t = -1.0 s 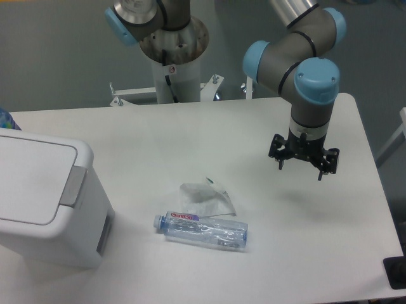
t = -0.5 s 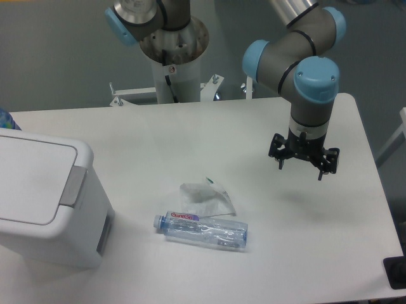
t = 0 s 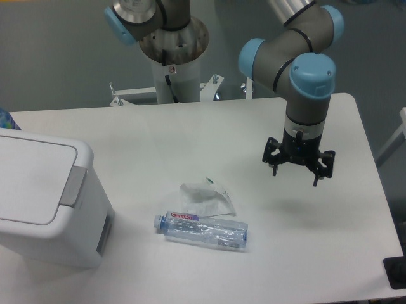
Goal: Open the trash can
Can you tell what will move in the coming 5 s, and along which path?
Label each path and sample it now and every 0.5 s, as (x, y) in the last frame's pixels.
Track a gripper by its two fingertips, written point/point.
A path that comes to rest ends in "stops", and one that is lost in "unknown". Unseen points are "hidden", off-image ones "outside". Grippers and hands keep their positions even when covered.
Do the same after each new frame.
gripper: (312, 189)/(275, 179) (313, 199)/(270, 195) (282, 195)/(235, 192) (238, 200)/(189, 196) (155, 206)/(103, 195) (131, 215)/(80, 201) (125, 220)/(75, 207) (121, 220)/(72, 207) (121, 220)/(72, 207) (123, 221)/(73, 207) (164, 221)/(113, 211)

